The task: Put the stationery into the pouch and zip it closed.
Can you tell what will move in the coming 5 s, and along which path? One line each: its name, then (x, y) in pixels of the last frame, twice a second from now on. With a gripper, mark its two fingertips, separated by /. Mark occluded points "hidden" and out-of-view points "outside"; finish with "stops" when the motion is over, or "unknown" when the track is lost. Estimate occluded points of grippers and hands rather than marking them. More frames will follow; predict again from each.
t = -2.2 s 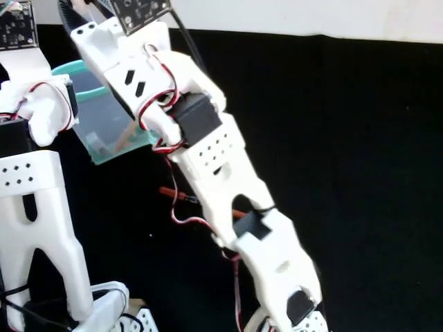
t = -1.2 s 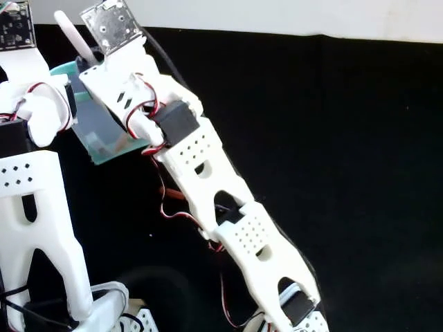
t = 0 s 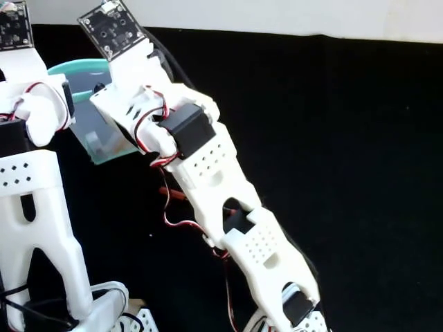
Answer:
black marker with brown cap: (204, 203) (204, 203) (204, 203) (204, 203) (204, 203) (204, 203) (204, 203) (204, 204) (206, 198) (210, 170) (207, 138)
right gripper: (99, 86)/(151, 54) (117, 77)/(176, 47) (139, 109)/(191, 75) (160, 158)/(198, 130) (178, 191)/(206, 167) (187, 207)/(206, 184) (190, 208)/(201, 192) (190, 206)/(195, 196) (192, 197)/(198, 189) (194, 166)/(203, 158) (189, 128)/(200, 119)

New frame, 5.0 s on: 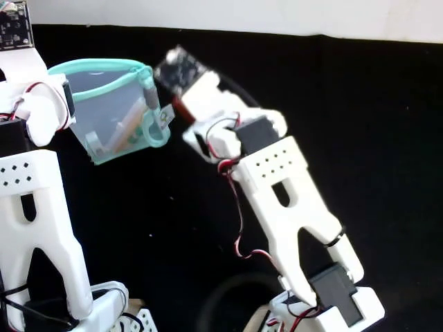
black marker with brown cap: (207, 136) (161, 81) (122, 39) (96, 33) (76, 37) (88, 66) (105, 96) (121, 125) (125, 132) stops
right gripper: (189, 125)/(200, 116) (146, 69)/(159, 59) (98, 23)/(114, 14) (71, 11)/(89, 6) (61, 30)/(77, 23) (73, 62)/(89, 53) (90, 74)/(126, 46) (107, 86)/(163, 39) (124, 90)/(194, 34) (152, 81)/(228, 31) (173, 71)/(257, 32)

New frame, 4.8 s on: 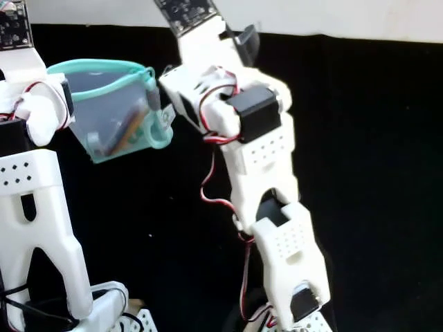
right gripper: (168, 67)/(253, 26) (181, 77)/(262, 42) (183, 111)/(261, 72) (181, 139)/(256, 96) (171, 147)/(236, 99) (155, 144)/(218, 98) (152, 143)/(217, 104) (153, 134)/(220, 104) (160, 122)/(227, 101) (165, 119)/(230, 100) (167, 111)/(195, 102)

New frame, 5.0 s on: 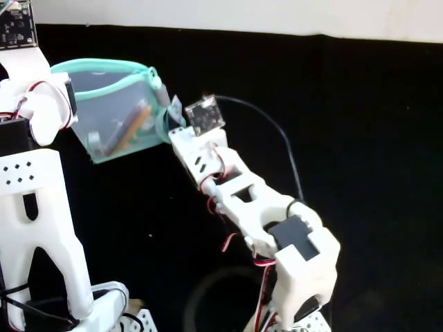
translucent pouch with teal zipper: (112, 108) (112, 108) (112, 108) (112, 108) (112, 108) (112, 108) (112, 108) (112, 108) (114, 107) (132, 102) (135, 127)
pale pink pen: (124, 127) (124, 127) (124, 127) (124, 127) (124, 127) (124, 127) (124, 127) (124, 127) (125, 127) (135, 123) (138, 138)
black marker with brown cap: (125, 131) (125, 131) (125, 131) (125, 131) (125, 131) (125, 131) (125, 131) (125, 131) (126, 131) (133, 128) (134, 144)
yellow pencil: (132, 131) (132, 131) (132, 131) (132, 131) (132, 131) (132, 131) (132, 131) (132, 131) (133, 131) (142, 130) (141, 145)
left gripper: (57, 95)/(62, 92) (57, 95)/(62, 92) (57, 95)/(62, 92) (57, 95)/(62, 92) (57, 95)/(62, 92) (57, 95)/(62, 92) (57, 95)/(62, 92) (57, 95)/(62, 92) (60, 94)/(66, 91) (74, 82)/(97, 76) (81, 69)/(131, 61)
right gripper: (167, 111)/(195, 102) (171, 113)/(187, 106) (187, 111)/(199, 100) (186, 93)/(201, 80) (186, 66)/(201, 47) (186, 8)/(199, 0) (175, 38)/(189, 27) (165, 67)/(179, 53) (167, 80)/(181, 66) (185, 57)/(200, 43) (196, 37)/(211, 22)

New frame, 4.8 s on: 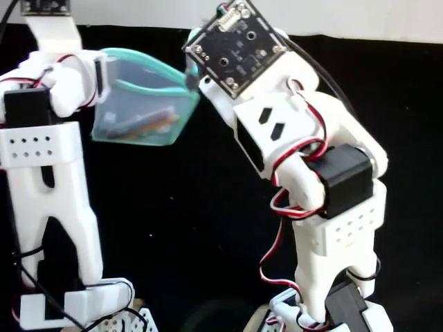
translucent pouch with teal zipper: (143, 98) (125, 171) (134, 146) (134, 147) (134, 147) (143, 151) (168, 137) (107, 142) (80, 138) (56, 145) (44, 158)
pale pink pen: (141, 120) (133, 163) (144, 149) (144, 149) (144, 149) (144, 150) (151, 131) hidden hidden hidden (54, 175)
black marker with brown cap: (138, 127) (128, 170) (143, 159) (143, 159) (143, 159) (142, 161) (150, 147) hidden hidden hidden (66, 176)
yellow pencil: (148, 129) (132, 170) (149, 167) (149, 167) (149, 167) hidden hidden hidden hidden hidden (55, 167)
left gripper: (82, 75)/(116, 68) (80, 61)/(153, 50) (75, 73)/(144, 64) (45, 86)/(79, 83) (54, 119)/(75, 115) (90, 151)/(104, 151) (123, 178)/(129, 180) (78, 178)/(89, 183) (59, 204)/(73, 210) outside outside
right gripper: (196, 43)/(211, 29) (196, 29)/(210, 12) (190, 11)/(206, 0) (186, 3)/(204, 0) (185, 3)/(203, 0) (156, 0)/(173, 0) (125, 0)/(144, 0) (10, 3)/(29, 0) (0, 24)/(0, 3) outside outside

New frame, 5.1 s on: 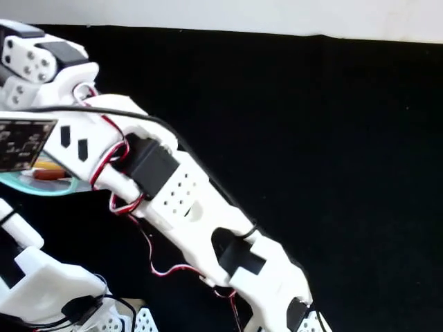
translucent pouch with teal zipper: (45, 163) (48, 156) (50, 154) (52, 154) (52, 163) (52, 163) (51, 171) (50, 177) (55, 159) (56, 153) (62, 143)
pale pink pen: (54, 175) (58, 171) (59, 166) (59, 164) (57, 172) (57, 172) (57, 176) (57, 177) (60, 163) (60, 159) (56, 155)
black marker with brown cap: (66, 176) (69, 172) (70, 168) (70, 167) (69, 173) (69, 173) (69, 176) (68, 176) (68, 165) stops
yellow pencil: (55, 167) (55, 163) (55, 160) (55, 159) (53, 165) (53, 165) (52, 168) (53, 169) (58, 157) (59, 154) (56, 152)
left gripper: outside outside outside outside outside outside outside outside outside (1, 160)/(10, 170) (7, 146)/(16, 149)
right gripper: outside (0, 38)/(0, 10) (0, 30)/(0, 7) (0, 25)/(0, 4) (0, 29)/(0, 8) (0, 29)/(0, 8) (0, 32)/(0, 11) (5, 31)/(5, 11) (18, 18)/(17, 2) (21, 15)/(19, 0) (29, 11)/(30, 0)

